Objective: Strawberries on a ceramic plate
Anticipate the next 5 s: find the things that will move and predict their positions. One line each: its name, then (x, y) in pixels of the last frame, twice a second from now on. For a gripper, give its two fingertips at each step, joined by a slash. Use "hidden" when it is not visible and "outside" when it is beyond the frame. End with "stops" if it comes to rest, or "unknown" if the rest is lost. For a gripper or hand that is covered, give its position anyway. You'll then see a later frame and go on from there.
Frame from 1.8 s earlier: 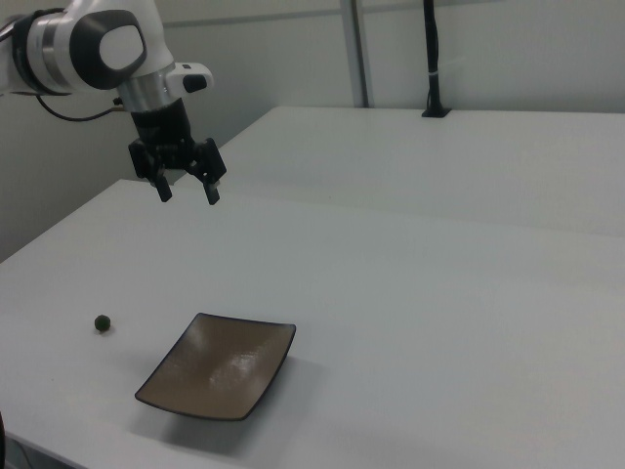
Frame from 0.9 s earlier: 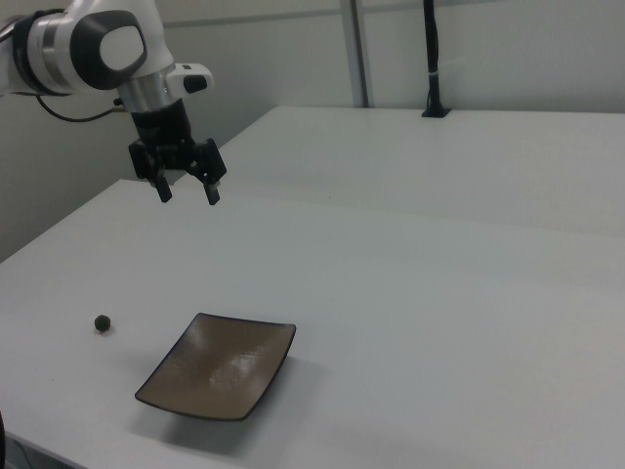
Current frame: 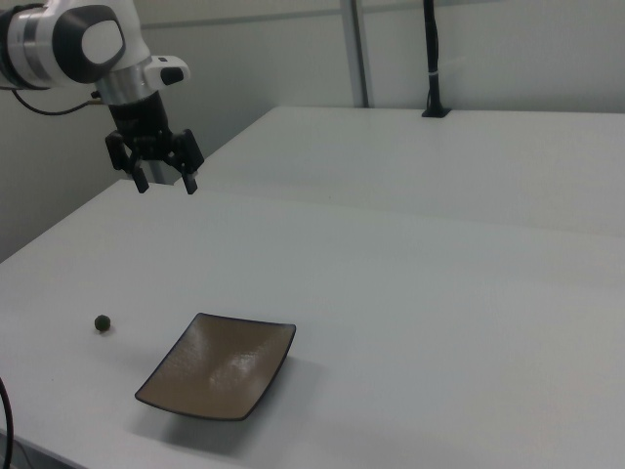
small red and green strawberry: (103, 323) (103, 323) (103, 323) (103, 323) (103, 323) (103, 323) (103, 323) (103, 323) (101, 323) (100, 320) (105, 302)
gripper: (192, 193)/(147, 192) (150, 195)/(104, 197) (114, 210)/(67, 215) (110, 239)/(63, 245) (112, 269)/(66, 275) (113, 292)/(68, 299) (118, 308)/(74, 314) (121, 319)/(78, 325) (117, 324)/(78, 331) (108, 330)/(91, 333) (112, 321)/(97, 324)

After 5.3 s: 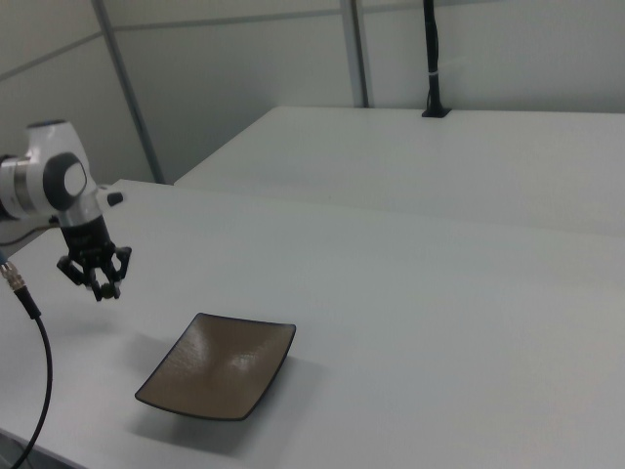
small red and green strawberry: (107, 290) (126, 258) (146, 237) (169, 269) (193, 301) (212, 329) (216, 344) (220, 358) (223, 365) stops
gripper: (116, 299)/(101, 301) (128, 250)/(112, 252) (161, 241)/(145, 241) (203, 259)/(187, 257) (215, 305)/(200, 301) (222, 343)/(207, 339) (230, 364)/(216, 360) (229, 371)/(214, 368) (246, 350)/(207, 340) (255, 256)/(217, 247) (245, 201)/(206, 193)

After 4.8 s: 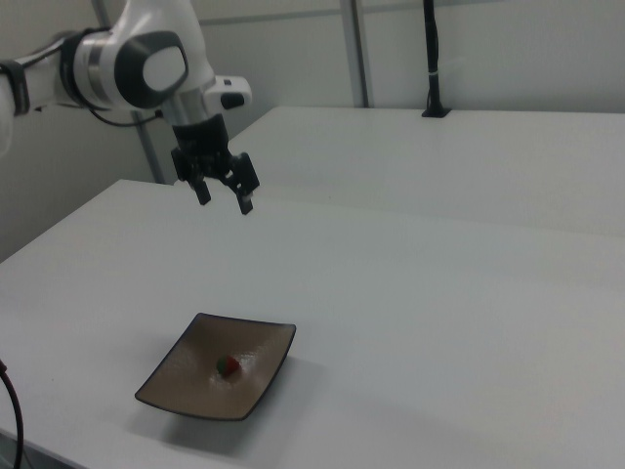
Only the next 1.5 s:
gripper: (247, 211)/(208, 203) (239, 197)/(200, 188) (235, 194)/(193, 188) (230, 194)/(187, 188)

